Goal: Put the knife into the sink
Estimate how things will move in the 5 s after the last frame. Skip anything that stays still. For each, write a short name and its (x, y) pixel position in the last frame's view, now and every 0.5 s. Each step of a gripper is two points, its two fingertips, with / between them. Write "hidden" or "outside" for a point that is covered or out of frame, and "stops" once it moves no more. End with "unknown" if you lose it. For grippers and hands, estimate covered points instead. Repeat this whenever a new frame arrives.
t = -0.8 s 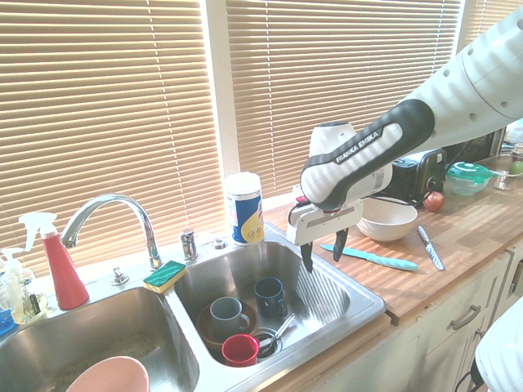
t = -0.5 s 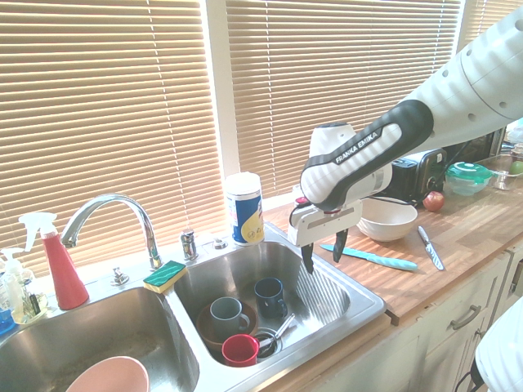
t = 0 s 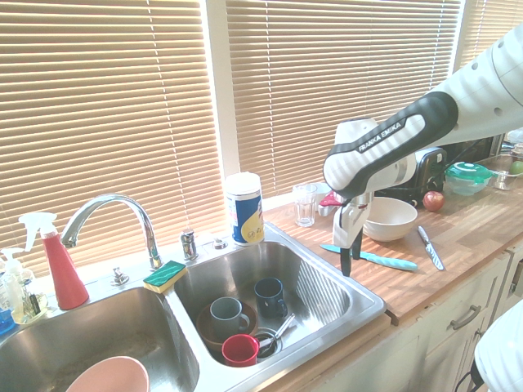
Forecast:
teal knife: (369, 257) (369, 257) (369, 257) (369, 257) (368, 258) (368, 259) (371, 257) (368, 243) (349, 251) (317, 276) (285, 302)
robot gripper: (346, 276)/(356, 259) (378, 268)/(381, 251) (379, 271)/(385, 254) (377, 273)/(384, 257) (377, 269)/(381, 259) (377, 266)/(380, 261) (379, 263)/(383, 259) (374, 249)/(377, 244) (354, 255)/(357, 251) (320, 281)/(324, 277) (286, 307)/(292, 303)

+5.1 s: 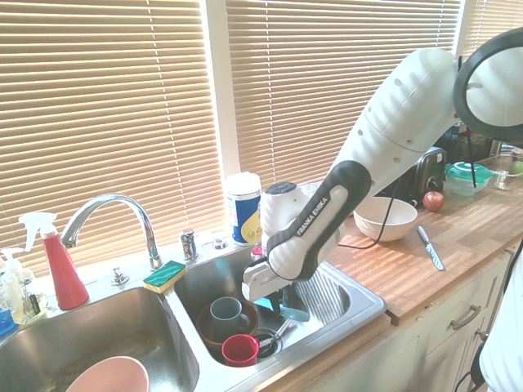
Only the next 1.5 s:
teal knife: (276, 309) (270, 327) (272, 336) (273, 336)
robot gripper: (277, 314)/(283, 310) (271, 338)/(279, 332) (269, 355)/(283, 347) (266, 356)/(284, 345)

